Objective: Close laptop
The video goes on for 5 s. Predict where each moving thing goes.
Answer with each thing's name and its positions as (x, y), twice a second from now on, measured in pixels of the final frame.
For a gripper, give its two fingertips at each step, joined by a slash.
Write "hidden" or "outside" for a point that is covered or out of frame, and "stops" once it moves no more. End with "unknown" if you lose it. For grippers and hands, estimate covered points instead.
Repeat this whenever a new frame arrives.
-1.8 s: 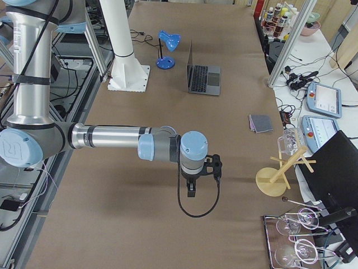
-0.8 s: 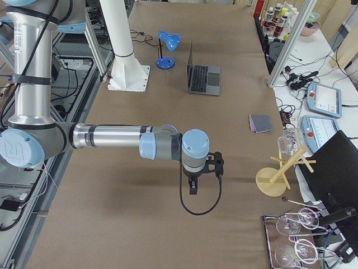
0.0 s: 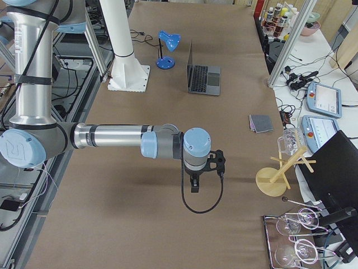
robot's left gripper: outside outside (209, 5)/(210, 8) (203, 24)/(205, 26) (195, 36)/(195, 36) (187, 43)/(187, 43) (180, 47)/(180, 47) (179, 52)/(179, 52) (182, 54)/(182, 54) (192, 56)/(192, 56) (198, 58)/(198, 58)
robot's right gripper: (193, 166)/(195, 187) (206, 151)/(207, 170) (211, 112)/(211, 128) (194, 87)/(193, 96) (176, 83)/(176, 83) (168, 78)/(168, 78) (169, 71)/(169, 71) (178, 68)/(178, 68) (186, 68)/(186, 68) (192, 69)/(192, 69) (200, 69)/(200, 69)

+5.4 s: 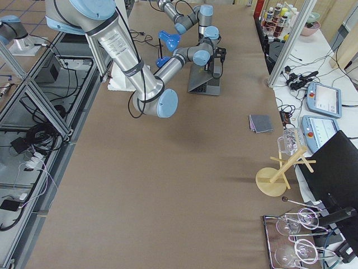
robot's left gripper: (201, 62)/(201, 62) (208, 64)/(208, 64) (211, 65)/(211, 65) (213, 67)/(213, 67) (214, 68)/(214, 68) (215, 68)/(215, 68) (216, 62)/(217, 63) (214, 44)/(217, 46) (210, 16)/(211, 22) (203, 3)/(204, 8) outside/(203, 5)
robot's right gripper: (206, 70)/(206, 70) (211, 72)/(211, 72) (213, 80)/(213, 80) (214, 84)/(214, 84) (216, 81)/(216, 81) (219, 79)/(219, 79) (223, 75)/(223, 75) (230, 76)/(229, 84) (234, 96)/(236, 110) (231, 135)/(237, 152) (199, 160)/(202, 180)

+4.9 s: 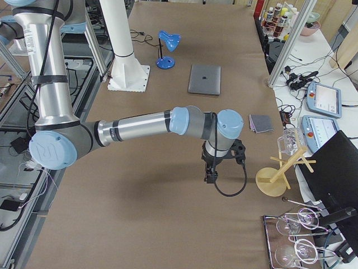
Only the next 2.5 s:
robot's left gripper: outside/(203, 5) outside/(202, 0) outside stops
robot's right gripper: (203, 159)/(206, 179) (188, 164)/(189, 184) (192, 162)/(193, 182) (193, 165)/(195, 186) (196, 171)/(199, 192) (198, 170)/(200, 190)

